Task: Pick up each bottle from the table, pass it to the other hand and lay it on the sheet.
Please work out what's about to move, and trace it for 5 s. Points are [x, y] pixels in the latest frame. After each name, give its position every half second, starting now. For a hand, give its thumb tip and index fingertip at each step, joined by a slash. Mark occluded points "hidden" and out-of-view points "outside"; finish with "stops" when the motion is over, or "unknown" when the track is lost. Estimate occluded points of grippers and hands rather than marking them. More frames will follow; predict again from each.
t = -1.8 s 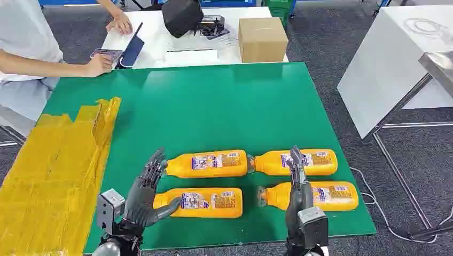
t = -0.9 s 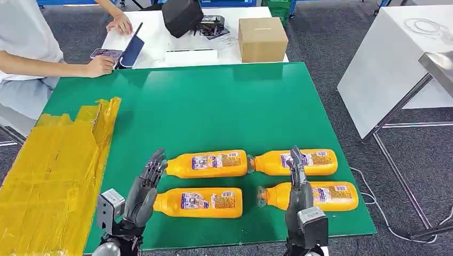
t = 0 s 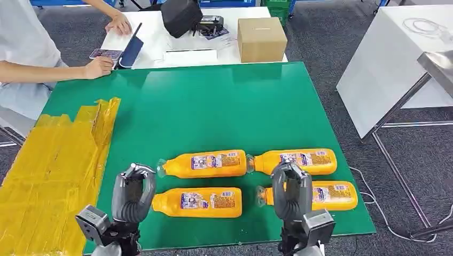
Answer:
orange detergent bottle: [206, 165] [206, 165] [206, 165] [206, 165] [206, 165] [206, 165] [206, 164] [206, 164] [202, 158] [201, 145] [213, 125]
left robot hand: [151, 176]/[154, 171] [145, 175]/[137, 154] [142, 176]/[122, 137] [145, 169]/[126, 131] [149, 163]/[131, 126] [154, 163]/[137, 125] [155, 162]/[138, 126] [157, 162]/[140, 126] [157, 163]/[141, 127] [157, 165]/[141, 128] [163, 166]/[155, 133]
right robot hand: [277, 172]/[280, 165] [251, 157]/[264, 132] [244, 157]/[235, 107] [228, 164]/[219, 125] [216, 171]/[206, 140] [219, 175]/[209, 147] [220, 175]/[212, 147] [221, 175]/[214, 148] [219, 172]/[214, 144] [219, 164]/[218, 134] [223, 152]/[233, 120]

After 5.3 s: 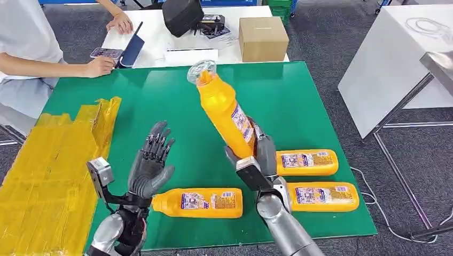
orange detergent bottle: [226, 115] [185, 138] [164, 150] [158, 154] [151, 159] [122, 145] [92, 148] [62, 155] [65, 164] [69, 173] [71, 179]
left robot hand: [172, 168]/[173, 139] [167, 165]/[165, 138] [163, 163]/[160, 137] [160, 161]/[157, 136] [156, 160]/[154, 134] [143, 145]/[135, 133] [120, 152]/[113, 133] [94, 164]/[91, 134] [96, 169]/[91, 140] [98, 174]/[92, 146] [103, 176]/[90, 144]
right robot hand: [227, 149]/[247, 119] [197, 172]/[209, 134] [182, 184]/[188, 143] [176, 188]/[179, 147] [171, 192]/[171, 151] [184, 189]/[206, 125] [210, 179]/[242, 114] [240, 166]/[279, 107] [237, 166]/[275, 109] [235, 167]/[272, 111] [226, 170]/[257, 114]
human hand on the left: [109, 57]/[115, 62] [109, 57]/[115, 62] [107, 55]/[114, 59] [103, 50]/[111, 54] [100, 45]/[108, 50] [90, 46]/[97, 50] [91, 48]/[99, 48] [94, 49]/[103, 46] [91, 56]/[99, 55] [88, 62]/[95, 65] [75, 79]/[81, 86]

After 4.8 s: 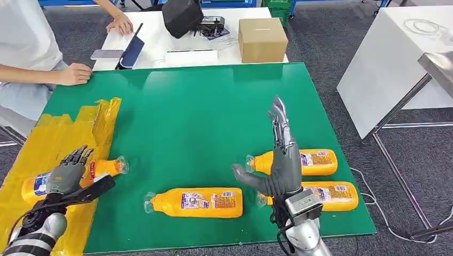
orange detergent bottle: [71, 178] [71, 180] [71, 175] [51, 138] [60, 70] [94, 63] [102, 65] stops
orange detergent bottle: [197, 203] [197, 203] [197, 203] [197, 203] [197, 200] [197, 193] [198, 184] [199, 176] [200, 169] [200, 146] [193, 145]
left robot hand: [99, 177]/[93, 149] [109, 175]/[86, 135] [109, 165]/[74, 126] [127, 165]/[91, 124] [133, 165]/[96, 125] [135, 166]/[100, 127] [143, 164]/[109, 124] [150, 162]/[117, 121] [153, 163]/[123, 126] [157, 165]/[136, 140] [161, 165]/[146, 141]
right robot hand: [234, 167]/[270, 112] [216, 175]/[238, 116] [200, 200]/[185, 149] [199, 217]/[179, 177] [209, 216]/[187, 180] [214, 208]/[192, 174] [213, 200]/[195, 168] [212, 193]/[199, 162] [213, 187]/[203, 156] [212, 173]/[213, 136] [204, 173]/[208, 135]
human hand on the left: [86, 66]/[92, 71] [59, 98]/[64, 109] [53, 148]/[42, 177] [38, 128]/[35, 159] [68, 77]/[84, 93] [96, 77]/[110, 91] [96, 67]/[106, 78] [90, 55]/[98, 61] stops
human hand on the right: [107, 30]/[122, 35] [106, 29]/[122, 33] [107, 29]/[122, 33] [107, 29]/[122, 33] [107, 29]/[122, 33] [107, 29]/[122, 33] [107, 30]/[123, 34] [108, 31]/[123, 35] [108, 31]/[124, 35] [102, 31]/[116, 36] [76, 41]/[84, 48]

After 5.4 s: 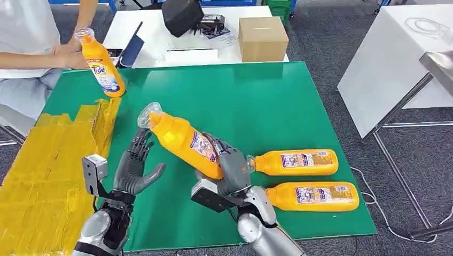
orange detergent bottle: [187, 144] [183, 139] [174, 141] [147, 161] [146, 162] [145, 163] [146, 162] [148, 160] [148, 159] stops
smartphone: [107, 54] [108, 52] [109, 50] [109, 50] [109, 50] [109, 49] [109, 49] [113, 48] [116, 46] [118, 45] [120, 43]
left robot hand: [163, 165]/[153, 142] [169, 170]/[160, 144] [172, 175]/[167, 143] [170, 178]/[170, 135] [170, 178]/[170, 140] [169, 178]/[170, 144] [171, 178]/[170, 146] [172, 175]/[171, 143] [172, 174]/[171, 142] stops
right robot hand: [197, 173]/[203, 134] [195, 169]/[200, 130] [188, 172]/[192, 131] [168, 193]/[165, 148] [168, 194]/[163, 148] [167, 194]/[161, 147] [167, 199]/[161, 145] [168, 201]/[164, 143] stops
human hand on the left: [89, 52]/[97, 58] [89, 52]/[97, 58] [89, 50]/[98, 57] [88, 47]/[98, 53] [89, 43]/[104, 49] [90, 40]/[110, 45] [92, 37]/[114, 43] [106, 45]/[120, 42] [114, 48]/[126, 41] [115, 47]/[127, 40] [113, 39]/[125, 41]
human hand on the right: [56, 49]/[58, 58] [56, 56]/[60, 65] [56, 61]/[61, 70] stops

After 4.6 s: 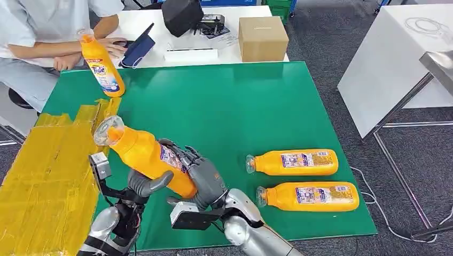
orange detergent bottle: [148, 158] [149, 156] [149, 154] [142, 149] [126, 141] [106, 140] [88, 147] [73, 156] [64, 168] [66, 170] [71, 168]
left robot hand: [171, 173]/[170, 141] [170, 170]/[168, 139] [167, 170]/[165, 138] [157, 161]/[154, 134] [144, 149]/[138, 130] [126, 149]/[118, 129] [105, 158]/[100, 131] [89, 168]/[86, 138] [81, 179]/[80, 151] [77, 183]/[77, 150] [75, 182]/[77, 145]
right robot hand: [168, 200]/[166, 144] [166, 202]/[166, 144] [166, 200]/[165, 142] [160, 216]/[153, 160] [163, 211]/[159, 155] [184, 193]/[193, 136] [213, 175]/[239, 119] [235, 162]/[272, 108] [245, 158]/[286, 106] [249, 157]/[291, 105] [251, 158]/[292, 104]
human hand on the left: [115, 47]/[127, 40] [112, 37]/[125, 42] [111, 37]/[123, 44] [111, 40]/[123, 44] stops

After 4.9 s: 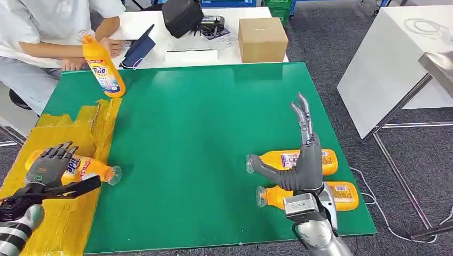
orange detergent bottle: [70, 168] [74, 168] [75, 170] [72, 169] [71, 169] [71, 169] [69, 169] [68, 141] [74, 79] [81, 57] [89, 54]
orange detergent bottle: [295, 163] [295, 163] [295, 163] [295, 163] [295, 163] [295, 162] [295, 162] [293, 161] [288, 158] [284, 156] [280, 155]
left robot hand: [75, 184]/[78, 146] [78, 171]/[72, 135] [76, 164]/[46, 123] [110, 169]/[81, 125] [133, 169]/[107, 123] [135, 163]/[109, 117] [135, 158]/[108, 112] [135, 157]/[109, 112] [137, 159]/[111, 113] [139, 160]/[114, 114] [141, 161]/[117, 115]
right robot hand: [251, 158]/[292, 104] [253, 159]/[294, 107] [263, 158]/[296, 110] [278, 166]/[285, 121] [291, 155]/[294, 122] [296, 161]/[295, 128] [303, 170]/[299, 134] [308, 174]/[303, 138] [306, 171]/[304, 141] [304, 170]/[301, 140] [301, 169]/[297, 138]
human hand on the left: [112, 42]/[124, 44] [113, 41]/[127, 43] [113, 41]/[127, 43] [114, 42]/[128, 43] [97, 45]/[106, 50] [73, 104]/[63, 116] [59, 145]/[37, 162] [61, 131]/[48, 148] [70, 89]/[74, 103] [75, 66]/[83, 79] [77, 54]/[84, 65]

